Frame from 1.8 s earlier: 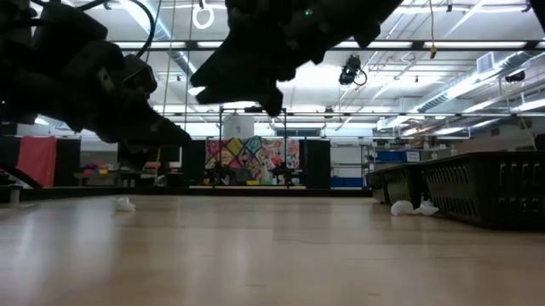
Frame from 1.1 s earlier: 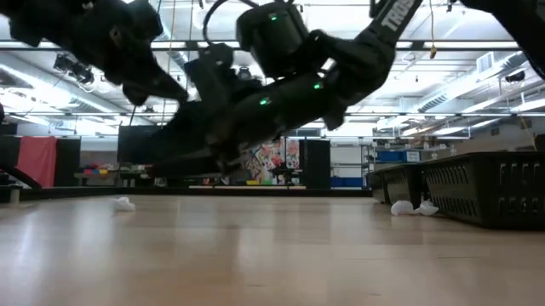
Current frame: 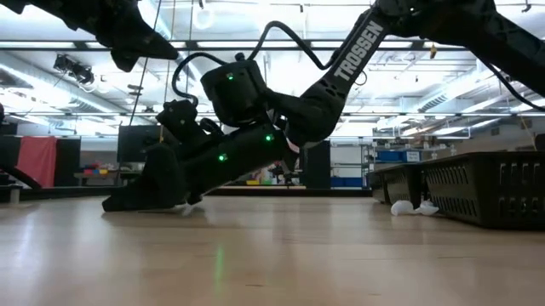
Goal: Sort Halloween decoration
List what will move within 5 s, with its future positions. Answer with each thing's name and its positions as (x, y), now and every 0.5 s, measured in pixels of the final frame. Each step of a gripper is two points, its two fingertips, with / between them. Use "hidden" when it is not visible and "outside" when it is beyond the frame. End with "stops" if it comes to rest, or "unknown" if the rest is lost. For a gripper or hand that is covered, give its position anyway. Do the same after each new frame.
robot's left gripper: (176, 54)/(176, 54) (176, 54)/(176, 54) (174, 57)/(174, 57) (160, 82)/(160, 82) (167, 101)/(167, 101) (212, 114)/(212, 114) (253, 119)/(253, 119) (305, 142)/(309, 134) (378, 189)/(391, 185) (396, 216)/(415, 213) (396, 222)/(407, 222)
robot's right gripper: (106, 210)/(120, 208) (110, 213)/(115, 212) (115, 203)/(120, 203) (158, 161)/(159, 165) (266, 113)/(265, 119) (381, 123)/(381, 125) (404, 163)/(405, 164) (403, 153)/(408, 157) (367, 66)/(373, 74) (367, 47)/(372, 57) (367, 46)/(371, 57)

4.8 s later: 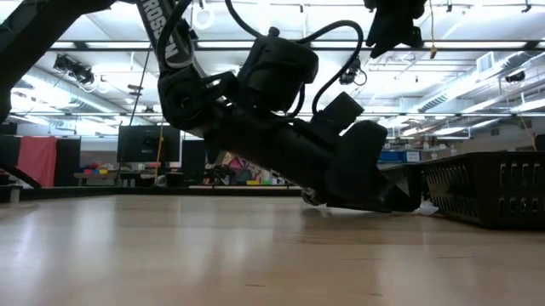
crumpled white tissue: (403, 208) (403, 208) (402, 207) (394, 208) (387, 209) (384, 209) (384, 209) hidden hidden hidden hidden
robot's left gripper: (397, 222)/(411, 222) (398, 221)/(403, 220) (393, 207)/(394, 207) (384, 210)/(385, 210) (366, 189)/(366, 189) (376, 189)/(382, 188) (396, 211)/(411, 213) (397, 237)/(403, 240) (399, 229)/(402, 230) (386, 209)/(388, 208) (380, 156)/(382, 154)
robot's right gripper: (367, 46)/(371, 57) (367, 45)/(371, 56) (368, 45)/(372, 56) (368, 44)/(372, 56) (368, 43)/(372, 54) (366, 40)/(370, 52) (366, 35)/(370, 47) (365, 34)/(369, 47) (364, 34)/(367, 46) (362, 32)/(365, 45) (362, 29)/(365, 42)

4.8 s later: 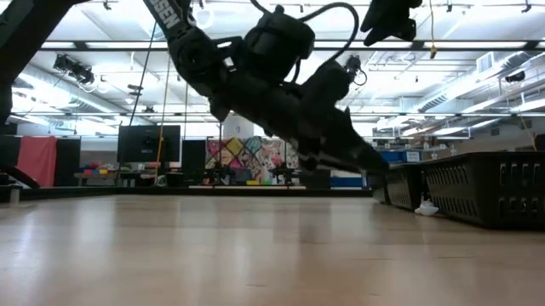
robot's left gripper: (383, 173)/(385, 171) (391, 128)/(393, 126) (403, 138)/(405, 136) (419, 160)/(423, 158) (412, 128)/(419, 124) (393, 128)/(395, 126) (362, 129)/(362, 129) (329, 123)/(329, 122) (375, 184)/(387, 178) (392, 199)/(420, 196) (412, 208)/(447, 204)
robot's right gripper: (361, 32)/(365, 45) (363, 25)/(366, 38) (354, 1)/(358, 15) outside outside outside outside outside outside outside outside

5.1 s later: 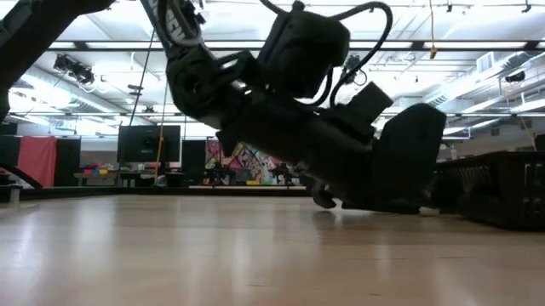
crumpled white tissue: (427, 208) hidden (430, 207) (430, 207) (431, 207) (395, 203) (357, 209) (342, 211) stops
robot's left gripper: (417, 209)/(453, 205) (409, 222)/(442, 223) (417, 226)/(429, 229) (418, 218)/(421, 218) (418, 217)/(418, 217) (379, 197)/(379, 197) (346, 189)/(346, 189) (268, 147)/(268, 147) (216, 100)/(216, 100) (216, 72)/(216, 72) (209, 69)/(209, 69)
robot's right gripper: outside outside outside outside outside outside (394, 10)/(395, 26) (398, 38)/(393, 56) (349, 113)/(343, 131) (343, 161)/(335, 168) (330, 179)/(324, 181)

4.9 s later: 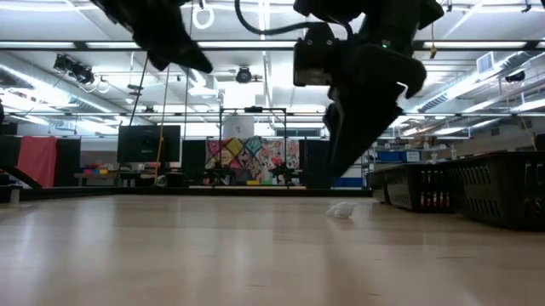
crumpled white tissue: (341, 211) (341, 211) (342, 211) (343, 210) (338, 198) hidden hidden hidden hidden hidden hidden
robot's left gripper: (211, 67)/(211, 67) (208, 70)/(208, 70) (208, 71)/(208, 71) (208, 71)/(208, 71) (208, 71)/(208, 71) (207, 72)/(207, 72) (206, 74)/(206, 74) (206, 74)/(206, 74) (205, 74)/(205, 74) (203, 58)/(203, 58) (161, 63)/(161, 63)
robot's right gripper: (334, 175)/(327, 177) (345, 210)/(335, 207) (349, 223)/(332, 216) (345, 222)/(336, 218) (339, 205)/(331, 202) (337, 182)/(330, 180) (354, 141)/(350, 139) (391, 161)/(389, 158) (397, 183)/(398, 182) (393, 164)/(397, 168) (396, 85)/(401, 93)

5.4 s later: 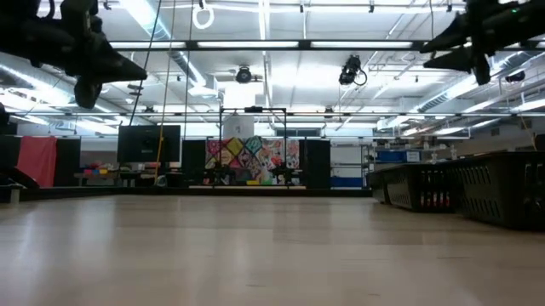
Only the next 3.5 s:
robot's left gripper: (146, 74)/(146, 74) (144, 89)/(144, 89) (149, 90)/(149, 90) stops
robot's right gripper: (416, 54)/(420, 66) (430, 49)/(433, 63) (412, 79)/(414, 95) (408, 102)/(411, 113) stops

